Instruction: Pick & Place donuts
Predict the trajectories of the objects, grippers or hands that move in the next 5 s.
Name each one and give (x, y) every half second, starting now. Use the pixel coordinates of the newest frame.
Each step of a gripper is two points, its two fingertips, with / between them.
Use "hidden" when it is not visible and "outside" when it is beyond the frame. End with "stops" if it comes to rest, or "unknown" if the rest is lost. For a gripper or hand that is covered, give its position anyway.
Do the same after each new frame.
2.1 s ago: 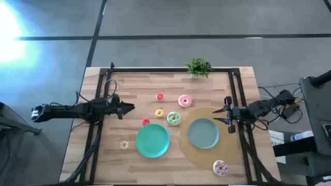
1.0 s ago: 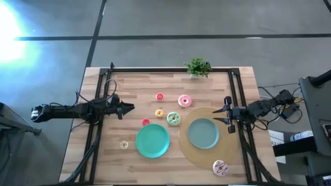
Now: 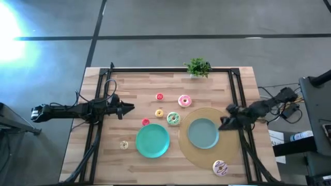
large white donut with purple stripes: (220, 168) (220, 168) (220, 168) (220, 168) (220, 168) (215, 145) (212, 134) stops
robot's left gripper: (134, 106)/(135, 108) (134, 106)/(135, 108) (134, 106)/(135, 108) (134, 106)/(135, 108) (134, 106)/(135, 108) (134, 106)/(135, 108) (134, 106)/(135, 108) (134, 103)/(134, 103) (134, 98)/(134, 98) stops
robot's right gripper: (220, 131)/(217, 131) (222, 153)/(223, 149) (221, 165)/(221, 156) (221, 167)/(220, 160) (219, 166)/(220, 164) (218, 139)/(218, 138) (213, 133)/(217, 130) (216, 128)/(221, 125) (200, 112)/(206, 111) (189, 99)/(194, 98) (185, 102)/(189, 99)

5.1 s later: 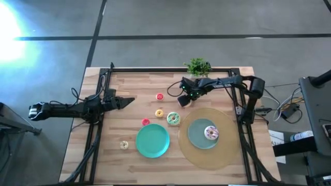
large pink donut: (185, 101) (192, 97) (200, 125) stops
large green donut: (173, 118) (173, 118) (173, 118) (173, 118) (173, 118) (173, 118) hidden hidden hidden hidden (204, 138)
robot's left gripper: (135, 99)/(135, 99) (135, 100)/(135, 100) (135, 101)/(135, 101) (135, 100)/(135, 100) (136, 101)/(136, 101) (136, 102)/(136, 102) (136, 103)/(136, 102) (136, 103)/(136, 103) (136, 103)/(137, 103) (136, 106)/(137, 107) (117, 103)/(120, 104)
robot's right gripper: (185, 102)/(189, 100) (195, 102)/(195, 102) (202, 124)/(202, 124) (198, 126)/(203, 122) (184, 117)/(190, 112) (176, 118)/(180, 112) (175, 120)/(179, 116) (182, 116)/(182, 116) (203, 136)/(205, 135) (203, 136)/(209, 130) (201, 130)/(208, 124)

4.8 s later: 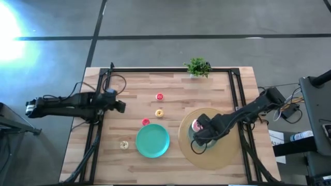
small blue donut: hidden hidden hidden hidden hidden (147, 108) (160, 115) (167, 119) (168, 119) (169, 122) (166, 132)
robot's left gripper: (122, 104)/(125, 105) (115, 102)/(118, 104) (116, 103)/(119, 104) (118, 103)/(120, 104) (132, 101)/(132, 101) (146, 110)/(146, 110) (161, 116)/(161, 116) (168, 117)/(168, 117) (168, 117)/(168, 117) (168, 114)/(168, 115) (147, 107)/(149, 110)
robot's right gripper: (201, 132)/(208, 126) (202, 130)/(208, 123) (201, 129)/(208, 123) (201, 129)/(207, 123) (187, 131)/(192, 125) (172, 123)/(171, 114) (170, 119)/(168, 109) (171, 121)/(170, 112) (170, 121)/(169, 115) (171, 120)/(171, 119) (167, 132)/(167, 132)

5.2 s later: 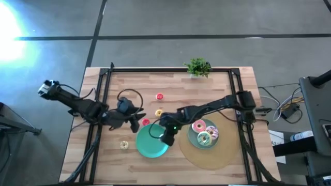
small blue donut: (163, 137) (162, 141) (161, 145) stops
small white donut: (124, 145) (124, 145) (124, 145) (124, 145) (128, 143) (138, 137) (148, 131) (155, 133) (158, 135) stops
robot's left gripper: (142, 109)/(144, 112) (136, 113)/(138, 117) (126, 122)/(128, 125) (124, 140)/(127, 143) (121, 142)/(123, 145) (129, 142)/(129, 142) (146, 128)/(146, 128) (158, 134)/(158, 134) (155, 128)/(156, 132) (142, 115)/(144, 117) (143, 117)/(145, 120)
robot's right gripper: (164, 138)/(165, 138) (162, 147)/(163, 145) (163, 137)/(165, 132) (166, 130)/(168, 124) (168, 130)/(170, 124) (168, 130)/(170, 124) (173, 123)/(175, 117) (180, 124)/(183, 118) (181, 126)/(185, 120) stops

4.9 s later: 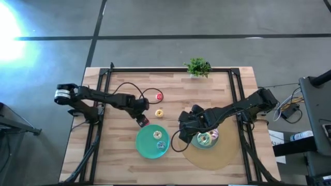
small pink donut: (146, 122) (146, 122) (149, 123) (150, 135) (148, 134) (147, 134) (146, 132) stops
robot's left gripper: (142, 117)/(144, 120) (145, 119)/(146, 121) (150, 121)/(150, 121) (150, 131)/(151, 132) (147, 128)/(149, 131) (146, 129)/(147, 131) (144, 127)/(145, 129) (152, 110)/(153, 112) (157, 110)/(158, 111) stops
robot's right gripper: (183, 126)/(186, 120) (183, 126)/(186, 119) (183, 125)/(186, 119) (183, 124)/(186, 118) (183, 125)/(186, 118) (176, 127)/(179, 120) (160, 127)/(161, 124) (167, 124)/(169, 122) (186, 116)/(189, 113) stops

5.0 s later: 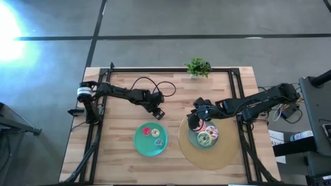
small yellow donut: (159, 113) (154, 117) (141, 134) (141, 141) (140, 141) (140, 142) (140, 142) (140, 142) hidden hidden (139, 142)
small red donut: hidden hidden (160, 97) (160, 97) (160, 97) (160, 97) (158, 97) (151, 116) (145, 145) stops
robot's left gripper: (157, 110)/(159, 113) (149, 112)/(149, 112) (143, 134)/(143, 134) (139, 133)/(140, 137) (149, 96)/(152, 98) (155, 93)/(158, 94) (157, 95)/(159, 96) (150, 116)/(150, 116) (145, 146)/(145, 146) (146, 143)/(146, 147) (138, 128)/(139, 133)
robot's right gripper: (187, 115)/(191, 112) (187, 115)/(191, 112) (185, 115)/(189, 112) (184, 116)/(188, 113) (185, 116)/(188, 113) (185, 116)/(188, 112) (185, 116)/(189, 112) (185, 116)/(189, 112) (184, 116)/(187, 113) (180, 121)/(184, 118) (179, 121)/(183, 118)

